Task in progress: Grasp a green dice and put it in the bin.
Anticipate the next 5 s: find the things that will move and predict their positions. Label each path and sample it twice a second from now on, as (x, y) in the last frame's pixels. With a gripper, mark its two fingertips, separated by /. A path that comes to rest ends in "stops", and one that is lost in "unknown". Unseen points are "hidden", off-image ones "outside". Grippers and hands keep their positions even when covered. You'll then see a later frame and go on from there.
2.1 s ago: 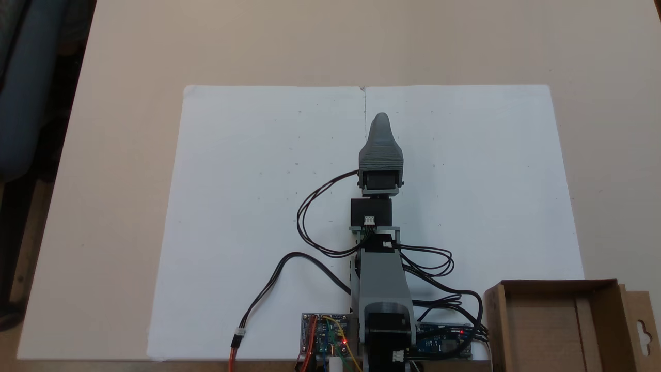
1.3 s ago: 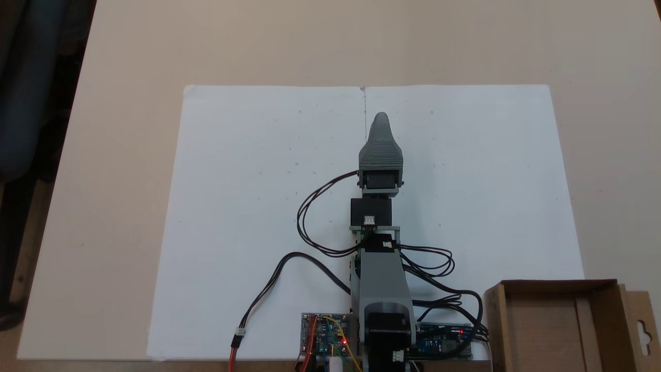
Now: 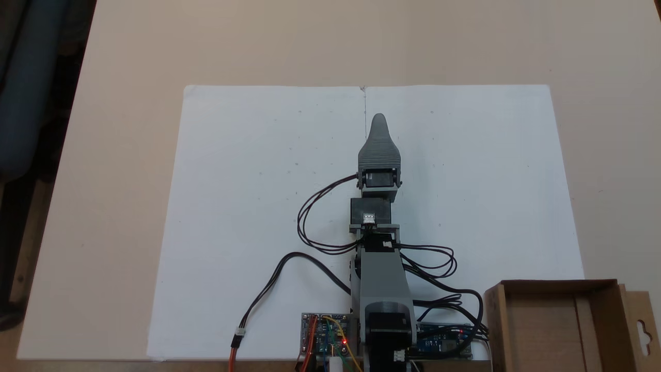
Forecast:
gripper: (378, 111)/(375, 121) (378, 73)/(375, 102) (377, 74)/(375, 112) (377, 121)/(374, 162) (380, 139)/(372, 179) (360, 154)/(358, 194) (360, 162)/(358, 200) (358, 158)/(356, 195) (362, 167)/(356, 203) (358, 171)/(353, 206) (358, 172)/(353, 208)

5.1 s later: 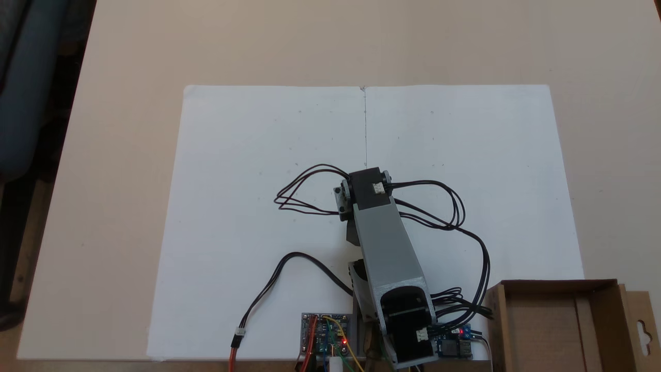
gripper: (358, 173)/(354, 209) (356, 173)/(352, 207) (360, 173)/(354, 206) (362, 177)/(356, 209) (360, 175)/(356, 208) (361, 179)/(358, 207) (363, 190)/(360, 209) (366, 184)/(363, 201) (486, 108)/(477, 127) (657, 283)/(630, 291) (634, 320)/(603, 325)

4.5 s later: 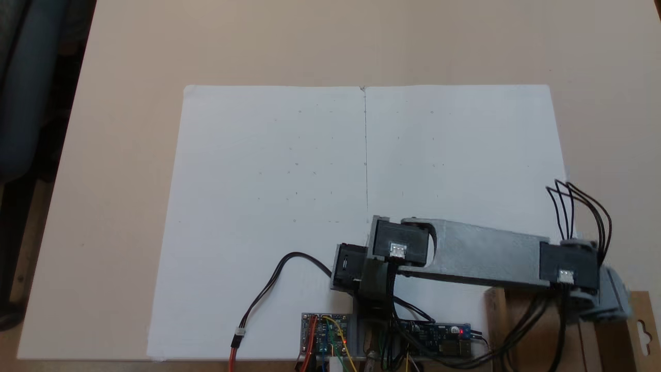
gripper: (658, 299)/(630, 306) (637, 318)/(601, 324) outside/(636, 226) (497, 4)/(480, 49) (400, 3)/(398, 46) (401, 13)/(399, 47) (393, 60)/(392, 87) (389, 78)/(389, 94) (385, 109)/(385, 116) (385, 121)/(386, 121) (383, 121)/(384, 121)

